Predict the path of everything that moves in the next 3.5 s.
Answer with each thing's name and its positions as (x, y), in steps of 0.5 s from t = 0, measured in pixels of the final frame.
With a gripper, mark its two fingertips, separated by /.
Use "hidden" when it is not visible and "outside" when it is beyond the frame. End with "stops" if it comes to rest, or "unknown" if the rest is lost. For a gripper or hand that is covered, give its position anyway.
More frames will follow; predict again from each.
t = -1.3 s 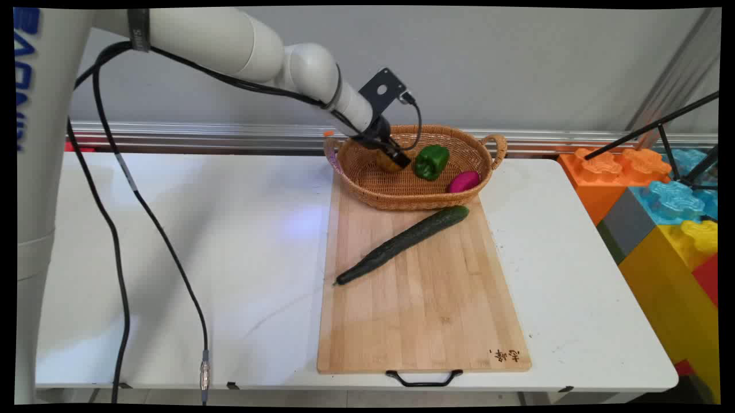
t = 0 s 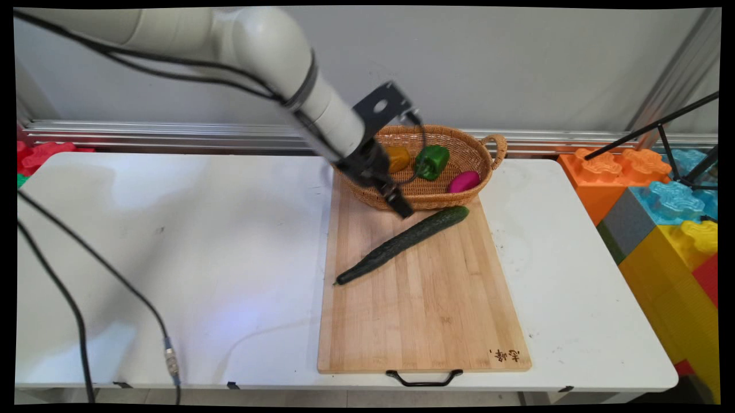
dark green cucumber: (403, 241) (403, 241) (403, 241) (422, 247) (441, 252) (473, 210) (472, 142) (454, 130)
black robot gripper: (409, 215)/(401, 198) (381, 251)/(374, 235) (387, 268)/(376, 249) (402, 271)/(392, 253) (418, 273)/(409, 257) (445, 232)/(437, 217) (445, 163)/(437, 148) (426, 150)/(418, 135)

